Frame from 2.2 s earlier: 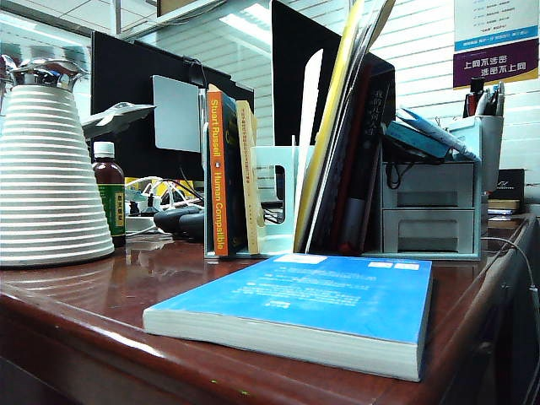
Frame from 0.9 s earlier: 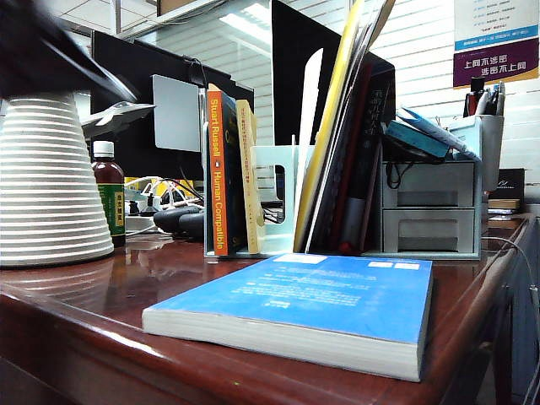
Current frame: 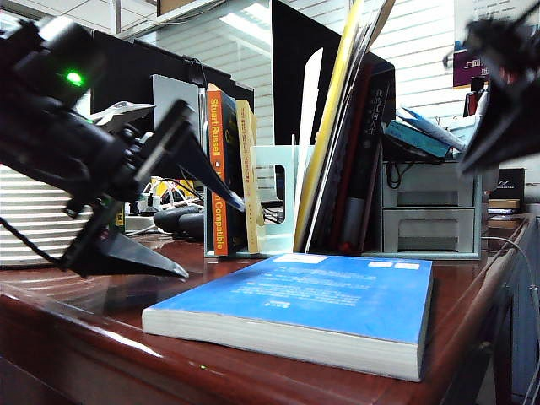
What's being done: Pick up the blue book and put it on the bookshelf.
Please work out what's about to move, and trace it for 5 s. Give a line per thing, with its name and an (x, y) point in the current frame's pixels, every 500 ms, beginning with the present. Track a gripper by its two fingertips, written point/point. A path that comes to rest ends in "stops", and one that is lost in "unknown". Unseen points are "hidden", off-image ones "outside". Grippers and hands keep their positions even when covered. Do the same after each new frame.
blue paperback book: (312, 307) (312, 307) (319, 308) (343, 312) (364, 318) (362, 318) (339, 317) (267, 310) (275, 295) (293, 255) (311, 192)
robot's left gripper: (187, 279)/(240, 209) (207, 297)/(263, 226) (214, 300)/(271, 226) (238, 310)/(292, 224) (245, 315)/(302, 227) (245, 314)/(299, 233) (243, 313)/(297, 232) (250, 311)/(304, 224) (277, 263)/(286, 247) (284, 217)/(290, 201) (287, 181)/(291, 165)
robot's right gripper: (464, 168)/(466, 169) (453, 234)/(456, 236) (451, 285)/(454, 286) (424, 277)/(427, 278) (461, 245)/(465, 246) (466, 288)/(470, 289) (434, 287)/(437, 288) (384, 274)/(387, 276) (399, 264)/(402, 265) (434, 156)/(437, 157) (406, 97)/(408, 98)

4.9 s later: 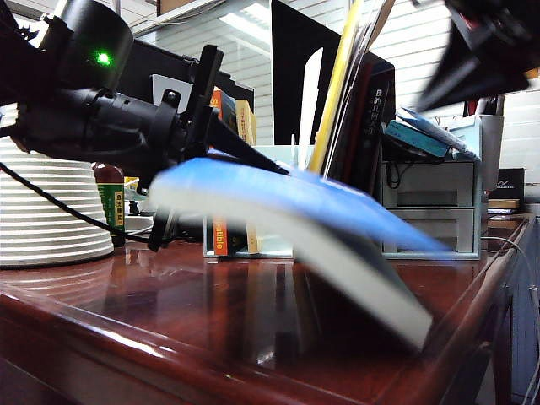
blue paperback book: (302, 226) (346, 60) hidden hidden hidden hidden hidden hidden hidden hidden hidden
robot's left gripper: (284, 188)/(289, 172) (304, 92)/(304, 77) outside outside outside outside outside outside outside outside outside
robot's right gripper: (414, 102)/(417, 103) outside outside outside outside outside outside outside outside outside outside

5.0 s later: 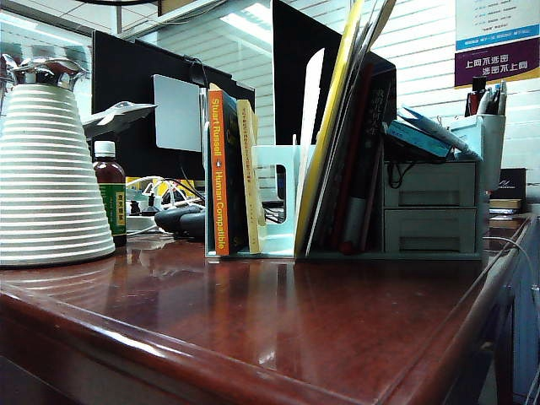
blue paperback book: hidden hidden hidden hidden hidden hidden hidden hidden (323, 3) (305, 10) (275, 7)

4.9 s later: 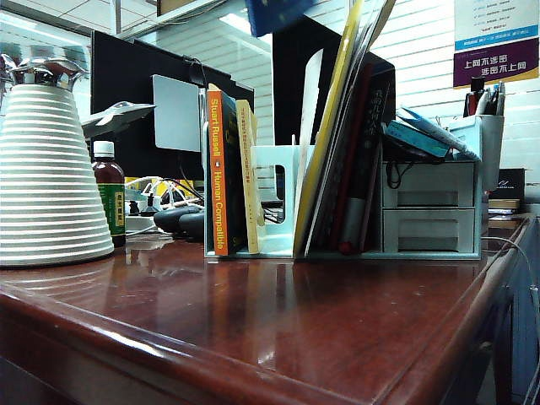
blue paperback book: (277, 5) (270, 14) (248, 67) (270, 165) (269, 168) (267, 167) (267, 167) (261, 173) (267, 169) stops
robot's left gripper: outside outside (238, 50)/(246, 47) (258, 88)/(272, 82) (240, 33)/(270, 20) (272, 49)/(279, 47) (247, 84)/(251, 83) (251, 122)/(269, 118) (249, 124)/(258, 123) (221, 9)/(250, 2) outside

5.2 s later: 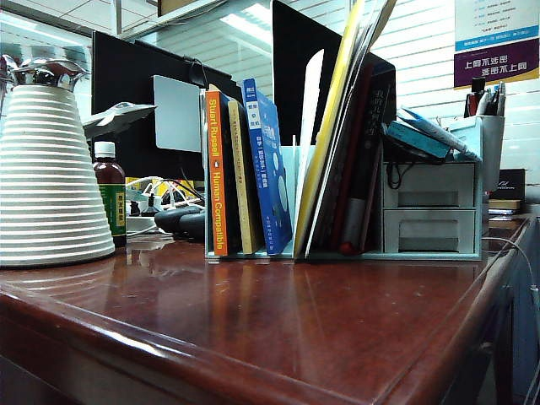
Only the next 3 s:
robot's left gripper: outside (88, 90)/(91, 89) (55, 79)/(58, 78) outside outside stops

